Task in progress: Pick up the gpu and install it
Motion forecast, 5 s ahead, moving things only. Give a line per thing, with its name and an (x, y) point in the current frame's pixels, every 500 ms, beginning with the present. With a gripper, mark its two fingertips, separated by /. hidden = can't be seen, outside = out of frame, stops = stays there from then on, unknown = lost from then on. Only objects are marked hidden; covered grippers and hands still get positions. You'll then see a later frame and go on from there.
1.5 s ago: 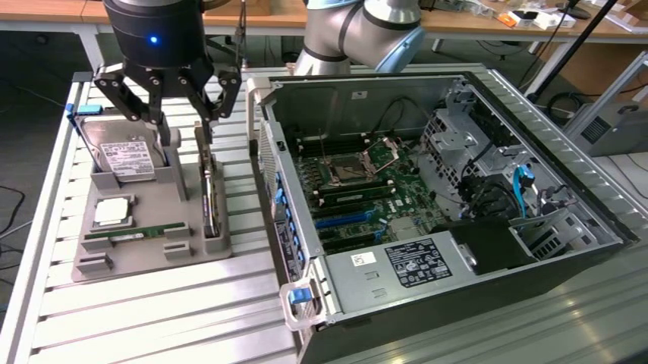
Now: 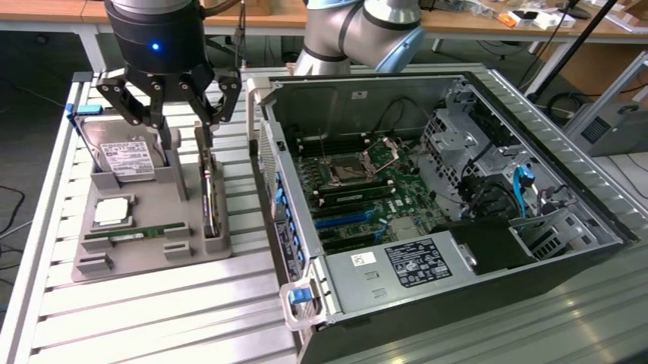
gripper: (207, 140)/(170, 142) (207, 141)/(170, 143) (208, 142)/(170, 144) (208, 144)/(171, 146) (208, 145)/(171, 147) (208, 146)/(172, 148) (208, 148)/(172, 150) (209, 149)/(172, 151) stops

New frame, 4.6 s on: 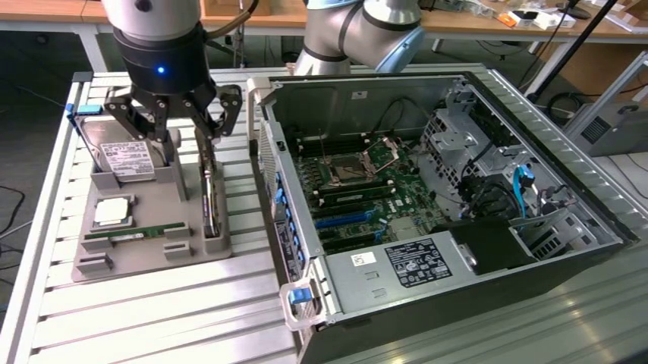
gripper: (209, 152)/(173, 154) (209, 153)/(174, 155) (210, 155)/(174, 157) (210, 156)/(174, 158) (210, 157)/(175, 160) (210, 158)/(175, 161) (210, 159)/(175, 162) (211, 161)/(176, 163) (211, 162)/(176, 164) (211, 164)/(177, 166) (212, 168)/(178, 170)

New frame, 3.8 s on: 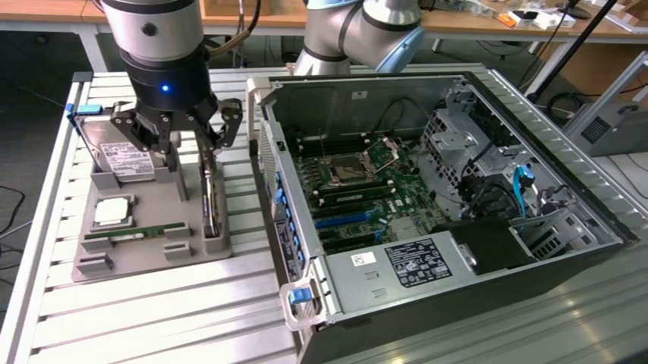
gripper: (211, 161)/(176, 164) (211, 163)/(176, 165) (211, 166)/(177, 168) (212, 170)/(178, 172) (212, 171)/(179, 173) (212, 172)/(179, 174) stops

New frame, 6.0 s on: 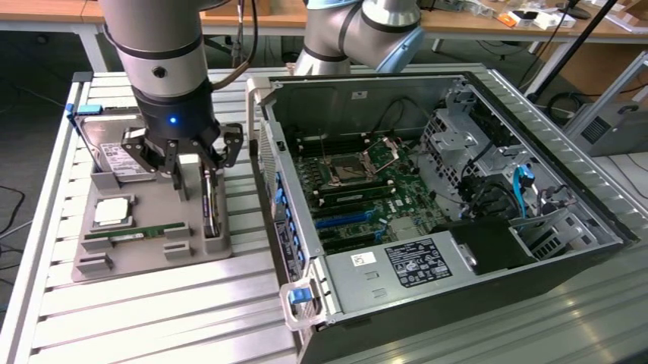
gripper: (214, 179)/(181, 181) (214, 180)/(181, 183) (214, 181)/(181, 183) (214, 181)/(182, 184) (214, 182)/(182, 185) (214, 183)/(182, 186) (214, 185)/(183, 187) (215, 186)/(183, 189) (215, 188)/(184, 190) (216, 188)/(185, 191) (221, 188)/(190, 191)

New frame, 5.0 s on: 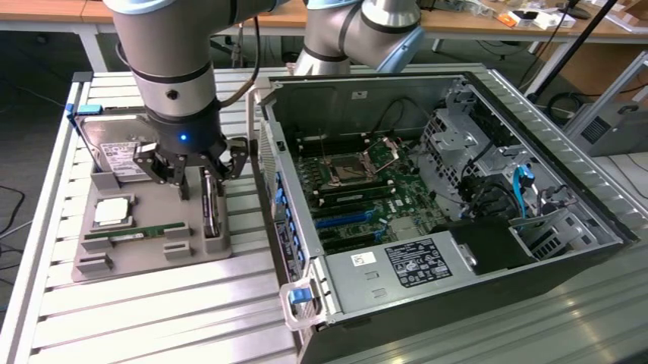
gripper: (221, 188)/(190, 191) (223, 186)/(193, 189) (223, 185)/(193, 188) (223, 186)/(193, 188) (222, 186)/(195, 188) (215, 187)/(203, 188) stops

